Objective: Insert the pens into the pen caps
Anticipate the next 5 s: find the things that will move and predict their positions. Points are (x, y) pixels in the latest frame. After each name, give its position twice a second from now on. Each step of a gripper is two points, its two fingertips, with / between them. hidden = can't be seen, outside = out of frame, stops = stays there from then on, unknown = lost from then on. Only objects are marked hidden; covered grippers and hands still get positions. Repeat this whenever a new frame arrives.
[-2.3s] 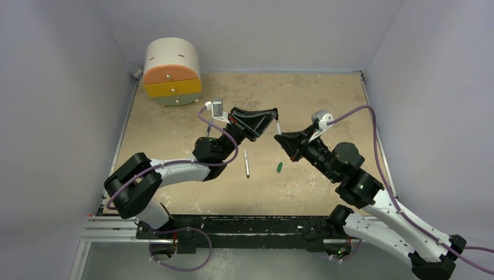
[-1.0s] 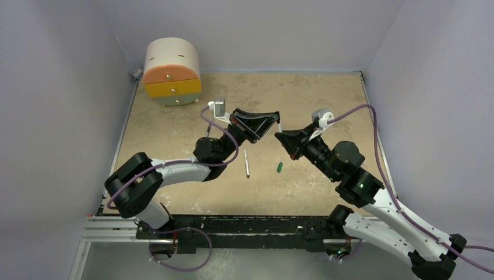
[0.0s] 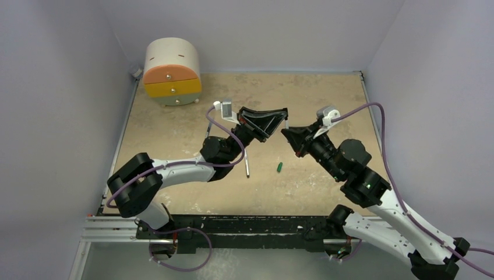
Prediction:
white pen with black tip: (287, 129) (289, 131) (288, 132) (289, 130) (296, 121) (293, 127) (288, 128) (285, 129) (285, 130) (284, 131) hidden
black pen cap: (286, 114) (288, 118) (287, 120) (289, 117) (296, 106) (292, 112) (287, 113) (284, 114) (284, 115) (283, 116) hidden
robot's left gripper: (289, 115)/(289, 116) (291, 119)/(292, 120) (290, 122)/(291, 123) (288, 121)/(290, 123) (294, 145)/(297, 151) (270, 121)/(273, 127) (280, 126)/(283, 131) (282, 123)/(283, 125) (285, 123)/(286, 127) (285, 124)/(286, 125) (261, 112)/(262, 113)
robot's right gripper: (283, 127)/(283, 127) (285, 129)/(286, 129) (286, 130)/(286, 130) (286, 130)/(287, 130) (291, 118)/(291, 117) (289, 125)/(289, 125) (283, 126)/(283, 126) (280, 128)/(281, 128) (279, 130)/(279, 129) (278, 130)/(280, 129) (292, 133)/(295, 131)

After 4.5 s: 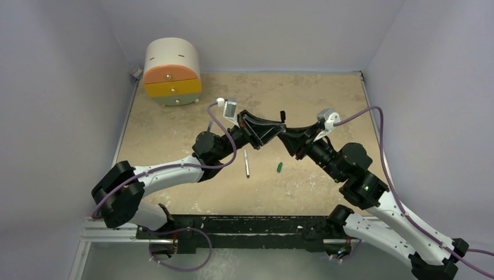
white pen with black tip: (284, 131) hidden hidden (211, 141) (210, 141) (209, 142) hidden hidden hidden hidden hidden
white pen with green tip: (246, 163) (246, 163) (246, 163) (246, 163) (246, 163) (246, 163) (246, 163) (247, 164) (250, 161) (257, 136) (264, 137)
robot's left gripper: (285, 124)/(286, 125) (256, 112)/(258, 112) (221, 137)/(223, 137) (212, 137)/(213, 138) (208, 134)/(212, 135) (204, 128)/(211, 129) (205, 133)/(213, 131) (205, 132)/(213, 131) (207, 133)/(215, 132) (242, 130)/(245, 132) (266, 141)/(266, 146)
robot's right gripper: (277, 131)/(281, 128) (294, 132)/(295, 132) (291, 135)/(291, 135) (291, 136)/(291, 136) (283, 141)/(291, 137) (265, 154)/(269, 152) (245, 151)/(253, 149) (242, 156)/(247, 154) (247, 157)/(247, 157) (258, 126)/(258, 126) (265, 127)/(265, 127)

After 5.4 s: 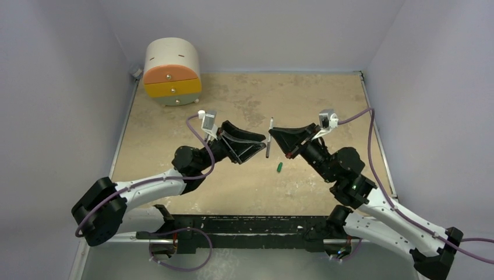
white pen with green tip: (269, 138) (271, 139) (272, 141) (273, 142) (276, 142) (274, 143) (276, 143) (271, 141) (255, 129) (249, 133) (246, 138)
robot's left gripper: (265, 136)/(265, 143) (268, 135)/(270, 140) (271, 140)/(271, 140) (275, 141)/(275, 142) (272, 135)/(274, 141) (270, 133)/(272, 141) (277, 140)/(277, 149) (279, 147)/(279, 148) (257, 132)/(258, 133) (248, 140)/(249, 141) (246, 141)/(247, 142)
robot's right gripper: (271, 128)/(271, 128) (272, 129)/(272, 129) (269, 129)/(269, 129) (267, 128)/(270, 126) (274, 128)/(274, 128) (272, 127)/(272, 127) (272, 128)/(272, 128) (271, 129)/(272, 128) (276, 144)/(295, 144) (276, 164)/(287, 165) (283, 160)/(283, 160)

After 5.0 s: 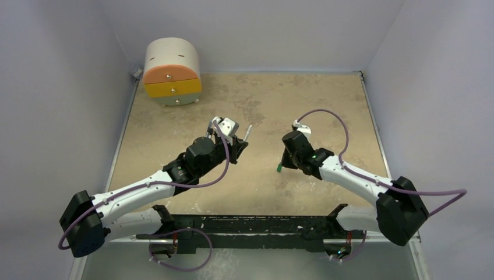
green pen cap: (279, 167) (279, 167) (276, 165) (275, 167) (275, 169) (275, 169) (273, 165) (271, 161) (271, 161) hidden hidden
robot's right gripper: (283, 160)/(283, 160) (282, 162)/(282, 162) (279, 161)/(281, 161) (272, 163)/(273, 163) (270, 156)/(271, 156) (278, 173)/(278, 173) (276, 165)/(276, 165) (275, 156)/(276, 156) (272, 149)/(285, 154) (259, 150)/(273, 156) (263, 155)/(275, 161)

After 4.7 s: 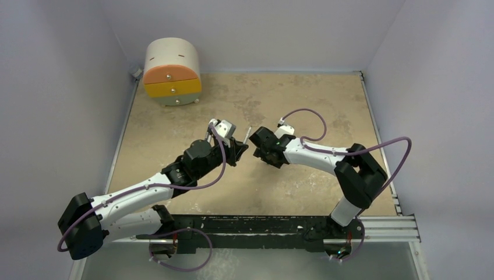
white pen with green tip: (245, 141) (244, 141) (244, 141) (244, 141) (249, 144) (261, 151) (263, 150) (264, 150) (265, 149) (265, 149) (267, 145)
green pen cap: hidden hidden (271, 161) (273, 161) (277, 152) (282, 126) (279, 122) (275, 124) (273, 126) stops
robot's left gripper: (246, 144)/(248, 145) (246, 143)/(247, 144) (246, 143)/(247, 144) (246, 144)/(247, 145) (249, 146)/(250, 147) (263, 154)/(264, 155) (267, 152)/(268, 154) (267, 152)/(268, 154) (268, 152)/(269, 153) (267, 151)/(268, 152) (270, 145)/(270, 147)
robot's right gripper: (261, 153)/(274, 160) (266, 155)/(277, 161) (269, 156)/(279, 161) (273, 157)/(273, 157) (279, 147)/(279, 147) (288, 119)/(288, 119) (279, 119)/(279, 119) (276, 120)/(276, 120) (275, 121)/(275, 121) (273, 122)/(273, 122) (273, 126)/(273, 126)

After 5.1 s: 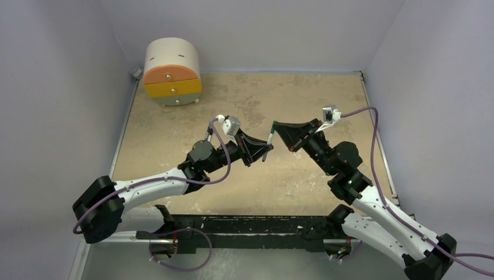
white pen with green tip: (269, 143) (273, 142) (273, 143) (275, 141) (281, 138) (281, 138) (277, 139) (273, 138) (266, 136) (259, 133) (251, 131)
green pen cap: (274, 127) (279, 125) (279, 128) (282, 127) (289, 126) (289, 126) (284, 127) (279, 126) (271, 123) (263, 119) (253, 117)
robot's left gripper: (271, 143)/(272, 145) (276, 142)/(277, 144) (276, 145)/(277, 146) (278, 140)/(279, 142) (285, 137)/(285, 139) (286, 136)/(287, 138) (280, 135)/(281, 137) (278, 137)/(279, 139) (279, 140)/(280, 141) (272, 132)/(273, 134) (252, 132)/(254, 133)
robot's right gripper: (274, 125)/(274, 124) (275, 125)/(280, 123) (275, 121)/(276, 121) (276, 121)/(277, 120) (283, 120)/(284, 120) (284, 120)/(285, 119) (276, 120)/(277, 120) (275, 125)/(275, 124) (277, 127)/(278, 127) (269, 144)/(278, 140) (287, 145)/(289, 145)

